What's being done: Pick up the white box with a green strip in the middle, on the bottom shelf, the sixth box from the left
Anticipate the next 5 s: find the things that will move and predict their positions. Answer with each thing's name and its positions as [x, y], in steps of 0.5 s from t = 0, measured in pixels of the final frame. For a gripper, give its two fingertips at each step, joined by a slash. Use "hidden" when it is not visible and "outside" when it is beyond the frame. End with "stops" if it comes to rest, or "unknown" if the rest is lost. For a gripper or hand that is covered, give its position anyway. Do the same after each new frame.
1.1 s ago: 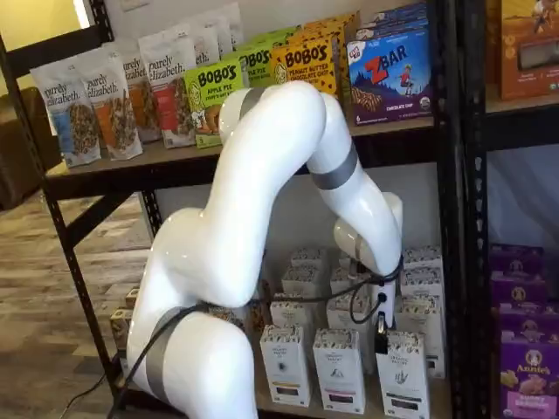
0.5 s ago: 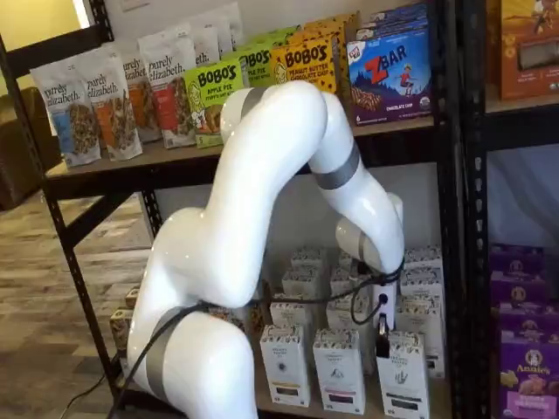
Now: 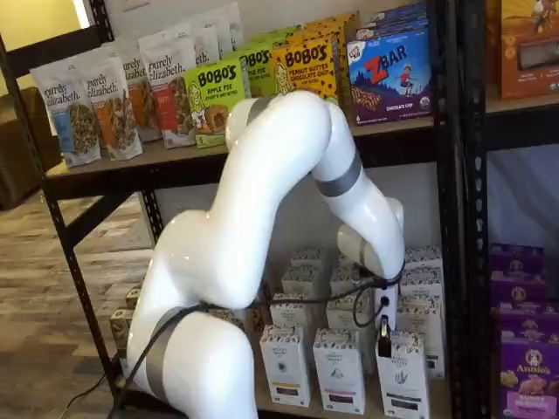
white box with green strip: [403, 375] [403, 375] [403, 375] [403, 375] [403, 375] [403, 375] [403, 375] [403, 376] [403, 376] [391, 386] [379, 395]
gripper: [385, 353]/[386, 322] [390, 351]/[391, 322] [396, 355]/[397, 328] [394, 362]/[395, 334] [394, 367]/[395, 339] [394, 370]/[395, 341] [394, 368]/[395, 345] [393, 365]/[394, 343] [393, 363]/[393, 347] [388, 368]/[389, 352] [370, 380]/[372, 364]

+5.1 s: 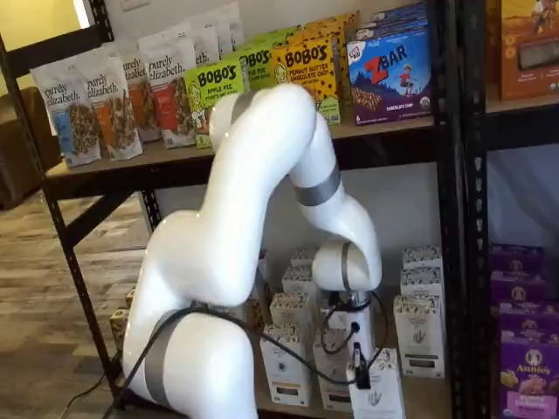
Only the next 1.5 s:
white box with green strip: [376, 397] [355, 393] [346, 380] [339, 365]
gripper: [365, 382]/[367, 366] [345, 380]/[348, 363] [332, 366]/[335, 349] [326, 346]/[330, 328]

